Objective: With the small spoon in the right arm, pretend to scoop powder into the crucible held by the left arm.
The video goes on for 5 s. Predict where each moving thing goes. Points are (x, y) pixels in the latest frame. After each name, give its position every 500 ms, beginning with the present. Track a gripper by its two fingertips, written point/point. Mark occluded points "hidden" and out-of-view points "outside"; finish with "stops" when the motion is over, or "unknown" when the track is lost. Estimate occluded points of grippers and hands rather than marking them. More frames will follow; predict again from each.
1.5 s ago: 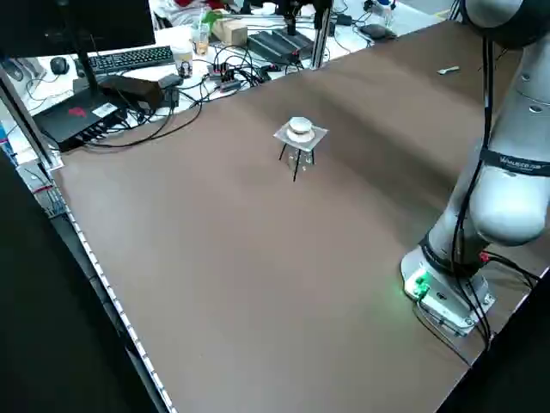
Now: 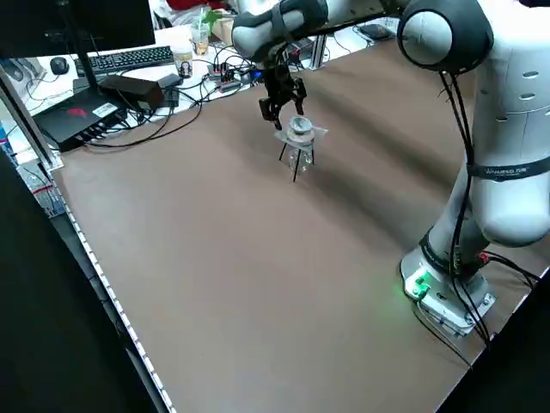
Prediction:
small white crucible: (300, 125) (300, 125) (300, 125) (300, 125) (302, 122) (307, 109) (313, 96) (326, 82) (349, 68) (355, 65) (361, 62)
left gripper: (279, 129)/(302, 114) (283, 130)/(301, 118) (287, 132)/(300, 122) (290, 132)/(299, 126) (294, 128)/(299, 124) (299, 115)/(303, 112) (304, 102)/(308, 99) (318, 88)/(321, 85) (342, 73)/(345, 71) (348, 71)/(351, 68) (355, 68)/(358, 66)

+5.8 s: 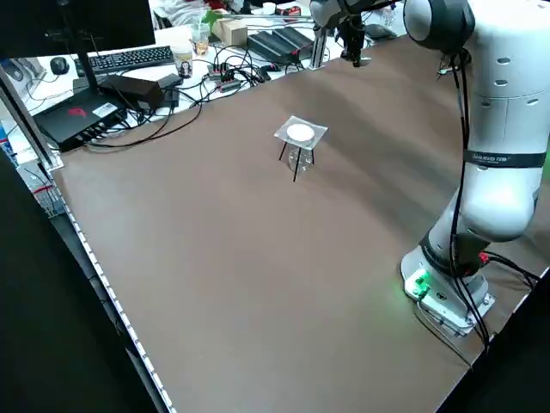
small white spoon: (449, 70) (449, 70) (450, 69) (450, 68) (451, 67) (448, 72) (443, 78) (436, 87) (429, 97) (421, 106) (411, 112)
right gripper: (457, 70)/(455, 67) (457, 69)/(455, 67) (457, 68)/(456, 66) (458, 67)/(456, 65) (459, 67)/(457, 64) (457, 71)/(456, 68) (455, 77)/(454, 74) (450, 86)/(449, 84) (443, 98)/(443, 94) (436, 107)/(436, 104) (426, 114)/(426, 110)

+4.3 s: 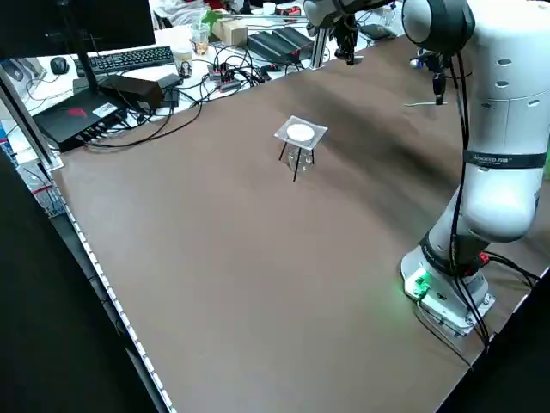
small white crucible: (356, 59) (356, 59) (356, 59) (358, 59) (361, 59) (371, 61) (382, 63) (384, 65) (386, 68) stops
small white spoon: (425, 104) (415, 110) (405, 116) (405, 101) (405, 86) (413, 71) (423, 58) (419, 58) (416, 59) (412, 60) (408, 64)
left gripper: (350, 65)/(353, 63) (350, 65)/(353, 63) (350, 65)/(353, 63) (351, 65)/(355, 63) (353, 65)/(356, 63) (363, 67)/(367, 64) (375, 69)/(378, 66) (377, 71)/(380, 69) (379, 74)/(382, 71) stops
right gripper: (439, 105)/(439, 102) (429, 111)/(429, 108) (419, 118)/(419, 114) (419, 104)/(419, 101) (419, 90)/(419, 87) (428, 77)/(429, 73) (439, 63)/(440, 59) (435, 64)/(436, 60) (430, 65)/(431, 61) (426, 66)/(427, 62) (420, 68)/(421, 65)

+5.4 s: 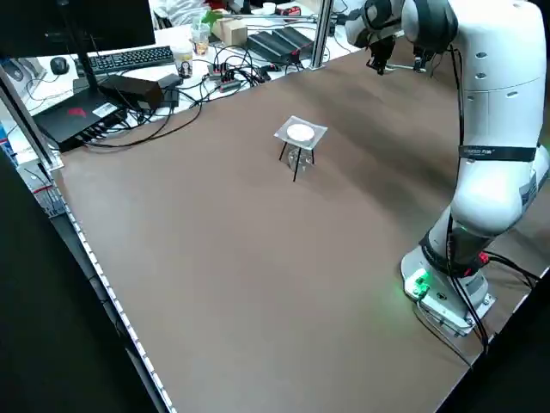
small white crucible: (387, 70) (385, 69) (384, 69) (382, 69) (377, 68) (364, 67) (350, 68) (328, 85) (308, 101) (306, 112) (304, 120)
small white spoon: (405, 67) (404, 63) (402, 58) (400, 54) (397, 54) (400, 49) (402, 45) hidden hidden hidden hidden
left gripper: (380, 75)/(382, 72) (378, 75)/(381, 72) (377, 74)/(380, 72) (375, 74)/(378, 71) (370, 73)/(373, 70) (358, 73)/(360, 70) (343, 75)/(346, 72) (321, 92)/(323, 89) (300, 108)/(303, 105) (298, 119)/(301, 115) (294, 126)/(300, 121)
right gripper: (416, 71)/(417, 67) (415, 65)/(415, 61) (414, 59)/(414, 55) (412, 54)/(411, 50) (408, 52)/(406, 49) (411, 48)/(410, 45) (414, 45)/(413, 41) outside outside outside outside

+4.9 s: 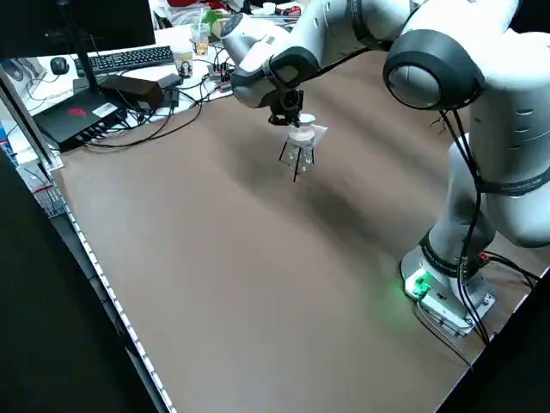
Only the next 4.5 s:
left gripper: (297, 127)/(300, 123) (288, 124)/(298, 115) (279, 122)/(297, 108) (274, 114)/(298, 97) (284, 79)/(308, 74) (294, 54)/(319, 49) (304, 29)/(330, 25) (308, 19)/(335, 15) stops

